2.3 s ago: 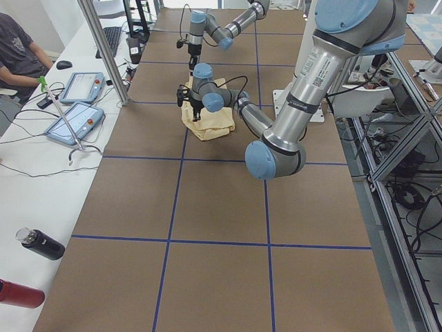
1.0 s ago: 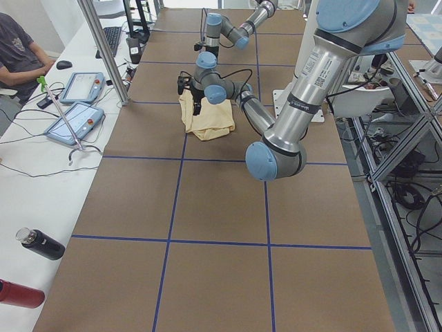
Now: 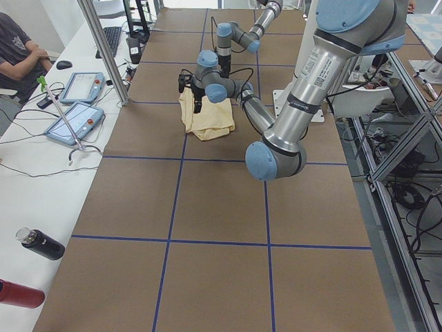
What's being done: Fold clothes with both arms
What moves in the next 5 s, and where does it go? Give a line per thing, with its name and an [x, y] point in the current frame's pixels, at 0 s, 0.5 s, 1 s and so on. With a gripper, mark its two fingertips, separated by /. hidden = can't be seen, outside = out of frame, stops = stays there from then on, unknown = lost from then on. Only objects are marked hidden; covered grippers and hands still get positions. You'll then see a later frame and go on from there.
pale yellow shirt: [207, 111] [207, 111] [211, 107] [219, 101] [232, 94] [245, 87] stops
robot's left gripper: [195, 113]/[195, 99] [195, 113]/[195, 99] [195, 113]/[195, 99] [195, 113]/[195, 99] [195, 113]/[195, 99] [196, 112]/[196, 98] [212, 108]/[212, 93] [245, 108]/[242, 95] [255, 111]/[251, 101] [253, 109]/[252, 104] [251, 107]/[251, 106]
robot's right gripper: [223, 86]/[227, 80] [225, 85]/[226, 83] [228, 81]/[228, 81] [242, 71]/[242, 71] [267, 68]/[267, 68] [281, 71]/[281, 70] [261, 70]/[266, 63] [241, 61]/[247, 56] [237, 58]/[243, 54] stops

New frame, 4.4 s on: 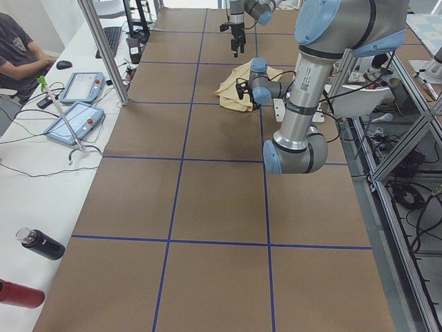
pale yellow shirt: [245, 86] [245, 86] [241, 89] [236, 93] [228, 95] [218, 97] [211, 100] [204, 103] [200, 104] stops
robot's left gripper: [254, 110]/[252, 103] [251, 107]/[251, 106] [245, 107]/[245, 106] [228, 108]/[227, 108] [207, 108]/[207, 107] [185, 105]/[185, 105] [174, 104]/[174, 103] [165, 111]/[165, 110] [159, 115]/[159, 108] [161, 119]/[162, 105] [169, 121]/[170, 107]
robot's right gripper: [237, 58]/[243, 54] [236, 59]/[242, 54] [236, 59]/[242, 55] [235, 58]/[241, 54] [231, 56]/[238, 52] [230, 55]/[236, 52] [228, 55]/[235, 52] [228, 56]/[235, 53] [227, 57]/[234, 53] [229, 63]/[235, 59] [238, 77]/[240, 71]

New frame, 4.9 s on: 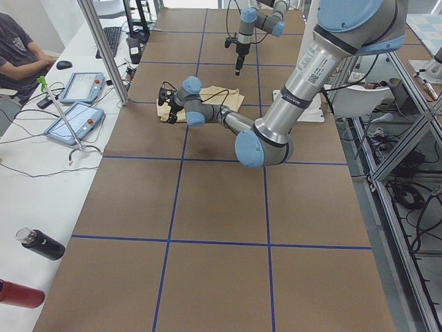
robot's right gripper: [237, 76]/[240, 69] [236, 88]/[236, 79] [234, 93]/[232, 83] [233, 97]/[231, 87] [233, 96]/[231, 87] [233, 95]/[230, 85] [231, 94]/[230, 84] [232, 90]/[230, 80] [231, 85]/[229, 75] [225, 83]/[223, 74] [222, 90]/[220, 81]

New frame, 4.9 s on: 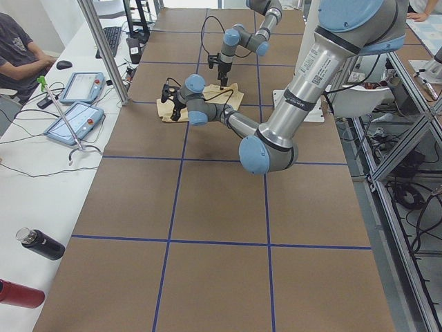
robot's left gripper: [172, 118]/[174, 103] [172, 118]/[174, 102] [172, 117]/[174, 102] [172, 117]/[174, 101] [173, 116]/[175, 100] [174, 116]/[176, 100] [175, 114]/[177, 99] [175, 107]/[178, 91] [176, 105]/[179, 89] [177, 102]/[180, 86] [177, 100]/[180, 84]
robot's right gripper: [222, 90]/[220, 81] [224, 92]/[222, 82] [226, 93]/[224, 83] [226, 91]/[223, 82] [225, 88]/[223, 78] [225, 85]/[223, 76] [217, 80]/[216, 71] [210, 83]/[209, 74] [199, 89]/[199, 80] stops

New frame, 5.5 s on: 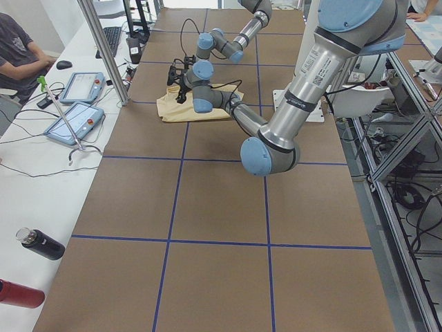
robot's left gripper: [177, 99]/[180, 83] [177, 99]/[180, 83] [177, 99]/[181, 82] [187, 101]/[188, 85] [213, 107]/[211, 92] [224, 115]/[220, 101] [232, 117]/[228, 104] [234, 117]/[230, 107] [234, 117]/[231, 108] [234, 117]/[231, 109] [233, 114]/[233, 113]
robot's right gripper: [198, 91]/[198, 81] [196, 87]/[196, 78] [195, 85]/[195, 75] [201, 78]/[201, 70] [211, 69]/[211, 61] stops

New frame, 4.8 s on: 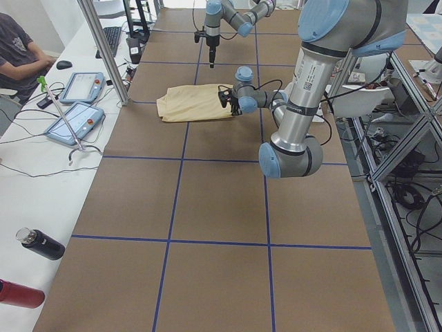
robot's right gripper: [212, 68]/[214, 61] [214, 69]/[216, 62] [221, 78]/[225, 70] [228, 85]/[234, 77] [233, 90]/[239, 81] [236, 92]/[242, 83] [236, 93]/[241, 84] [235, 93]/[241, 85] [236, 92]/[239, 86] [235, 91]/[238, 87] [236, 89]/[236, 89]

